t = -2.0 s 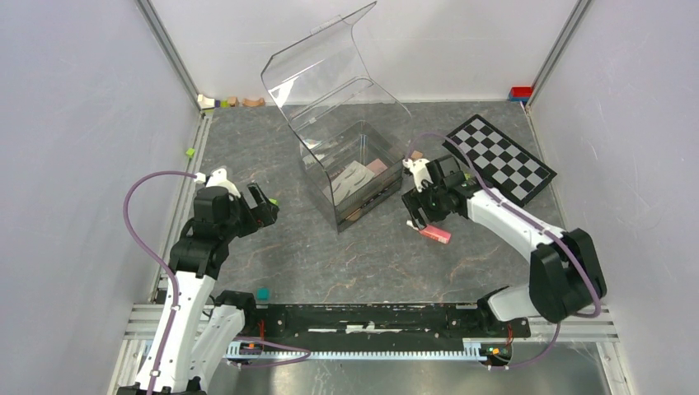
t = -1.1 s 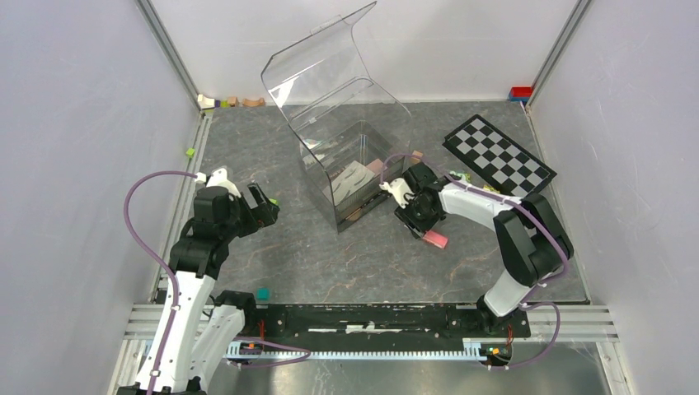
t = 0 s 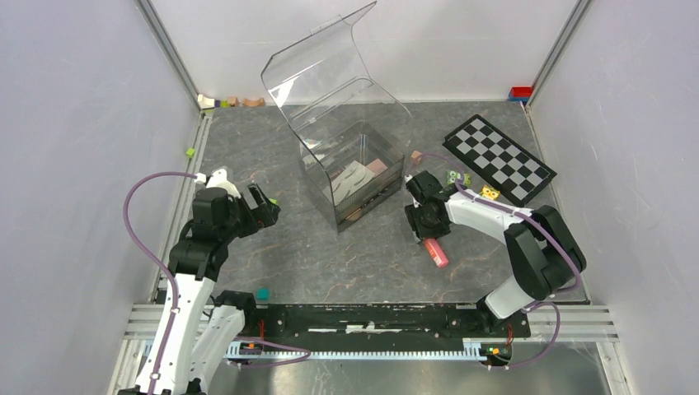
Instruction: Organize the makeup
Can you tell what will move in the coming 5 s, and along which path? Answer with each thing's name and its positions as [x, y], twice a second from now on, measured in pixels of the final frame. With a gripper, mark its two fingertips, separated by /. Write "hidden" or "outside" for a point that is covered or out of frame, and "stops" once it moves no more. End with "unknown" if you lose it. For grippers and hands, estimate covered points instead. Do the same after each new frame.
pink bottle with white cap: [433, 249] [433, 250] [432, 246] [418, 222] [397, 169] [355, 161] [322, 156] stops
robot's right gripper: [419, 242]/[434, 238] [422, 244]/[433, 240] [423, 241]/[432, 238] [409, 214]/[418, 211] [391, 163]/[399, 158] [348, 155]/[356, 147] [313, 161]/[318, 151] [309, 160]/[315, 151] [311, 159]/[318, 151] [312, 159]/[318, 151] [312, 155]/[322, 142]

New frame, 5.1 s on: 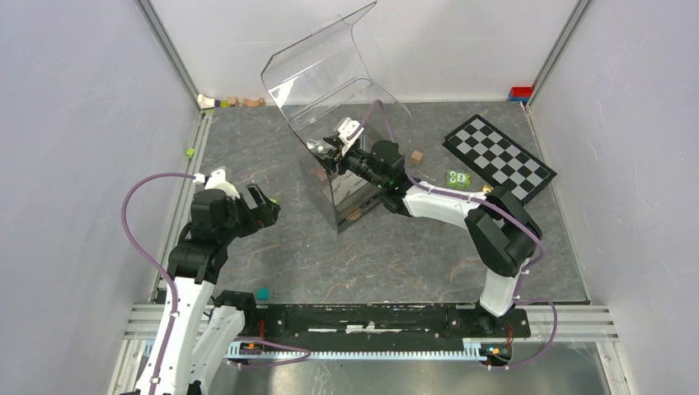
white cosmetic tube: hidden hidden hidden [430, 203] [430, 203] [426, 217] [418, 242] [418, 249] [414, 254] [396, 248] [376, 245]
robot's left gripper: [250, 217]/[278, 207] [250, 217]/[278, 207] [250, 217]/[278, 207] [250, 217]/[278, 207] [250, 217]/[278, 207] [250, 218]/[278, 207] [250, 218]/[278, 207] [251, 218]/[278, 207] [266, 220]/[292, 213] [316, 241]/[342, 242] [348, 242]/[374, 242]
robot's right gripper: [313, 152]/[323, 139] [330, 150]/[342, 135] [386, 181]/[402, 169] [431, 216]/[451, 209] [430, 209]/[445, 204] [431, 220]/[435, 218] [420, 262]/[424, 261] [415, 260]/[431, 260] [419, 266]/[424, 265] [397, 254]/[401, 253] [377, 257]/[380, 256]

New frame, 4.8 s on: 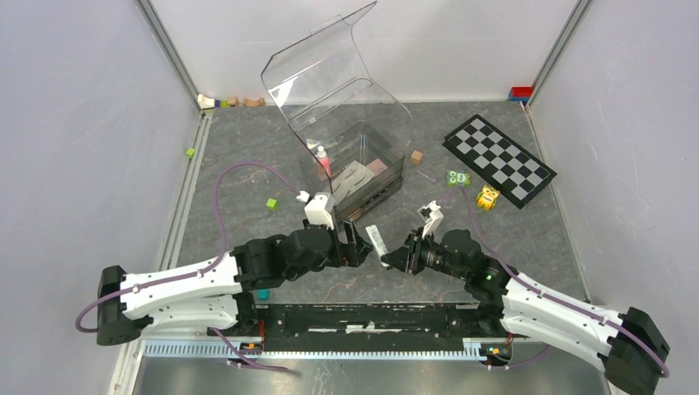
white cosmetic tube: [378, 245] [372, 244] [370, 249] [372, 259] [373, 269] [373, 282] [373, 291] [376, 270] [382, 198] [370, 180] [358, 162]
robot's left gripper: [343, 243]/[370, 245] [359, 241]/[380, 240] [365, 236]/[375, 236] [369, 237]/[372, 237] [383, 263]/[385, 265] [384, 284]/[385, 287] [385, 287]/[385, 290] [376, 268]/[382, 297] [297, 225]/[324, 242] [260, 222]/[294, 232] [258, 222]/[292, 231]
robot's right gripper: [381, 258]/[385, 256] [372, 255]/[375, 254] [369, 258]/[372, 256] [370, 259]/[378, 253] [379, 257]/[387, 239] [380, 278]/[381, 260] [381, 278]/[380, 275] [380, 265]/[380, 265] [387, 180]/[387, 180] [360, 129]/[360, 129] [349, 140]/[349, 140]

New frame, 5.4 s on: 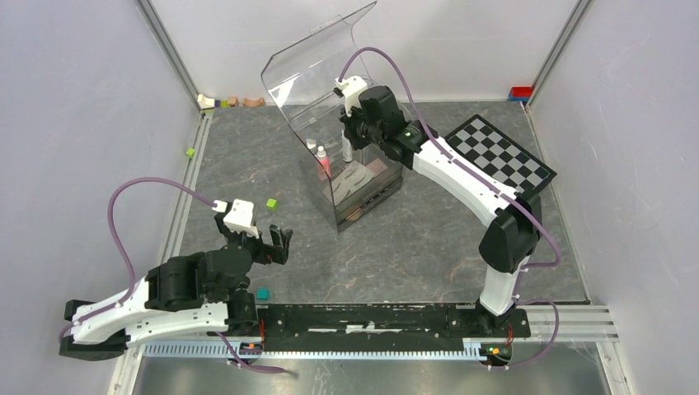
robot's left gripper: [257, 221]/[291, 229] [257, 221]/[291, 229] [256, 221]/[290, 229] [256, 221]/[290, 229] [251, 221]/[284, 228] [249, 224]/[282, 229] [267, 187]/[303, 199] [265, 89]/[311, 110] [306, 20]/[358, 39] outside outside
robot's right gripper: [347, 132]/[347, 132] [347, 135]/[347, 135] [342, 140]/[351, 135] [338, 143]/[352, 133] [349, 132]/[367, 121] [404, 204]/[424, 193] [415, 241]/[439, 233] [412, 241]/[436, 233] [414, 249]/[437, 239] stops

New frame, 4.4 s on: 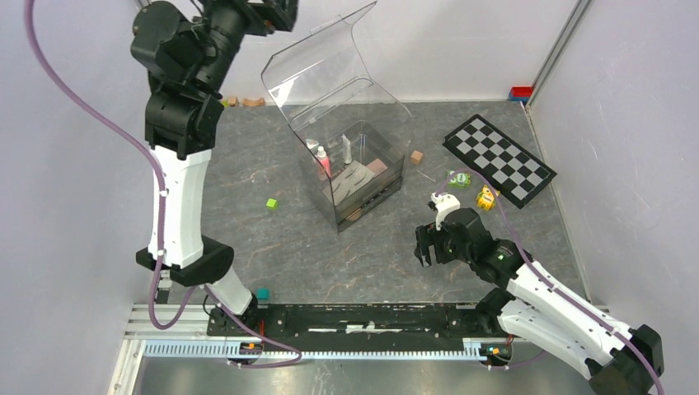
clear organizer lid: [320, 63] [320, 63] [321, 64] [324, 68] [334, 75] [356, 93] [360, 106] [364, 119] [363, 132] [358, 141] [356, 143]
robot's left gripper: outside outside [256, 30]/[287, 23] [264, 44]/[293, 41] [277, 53]/[305, 54] [287, 69]/[314, 71] [285, 82]/[312, 85] [263, 113]/[293, 118] [258, 157]/[288, 157] [253, 176]/[284, 176] [251, 189]/[282, 187]
robot's right gripper: [415, 252]/[439, 242] [414, 254]/[438, 244] [403, 228]/[426, 221] [376, 152]/[399, 147] [370, 124]/[391, 123] [366, 117]/[387, 118] [378, 127]/[399, 128] [382, 156]/[403, 157] [385, 174]/[407, 174] [385, 182]/[407, 183] [388, 187]/[412, 187]

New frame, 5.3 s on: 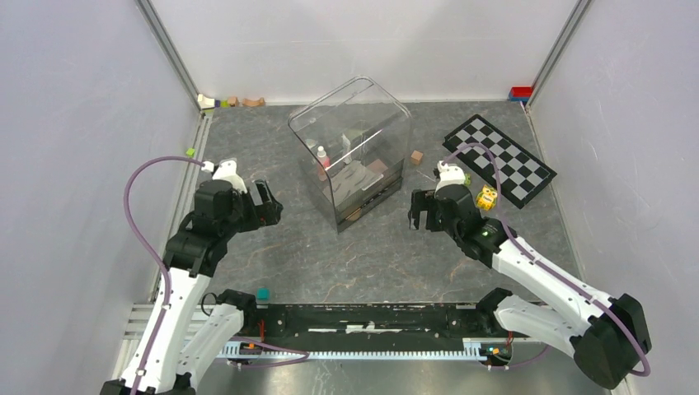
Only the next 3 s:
robot's left gripper: [249, 212]/[280, 206] [244, 225]/[274, 212] [243, 222]/[273, 210] [249, 216]/[280, 205] [247, 208]/[278, 197] [233, 202]/[266, 192] [233, 214]/[265, 204]
robot's right gripper: [410, 213]/[440, 211] [421, 232]/[451, 228] [422, 248]/[451, 241] [416, 247]/[443, 238] [424, 214]/[456, 207] [466, 195]/[503, 196] [471, 196]/[508, 199]

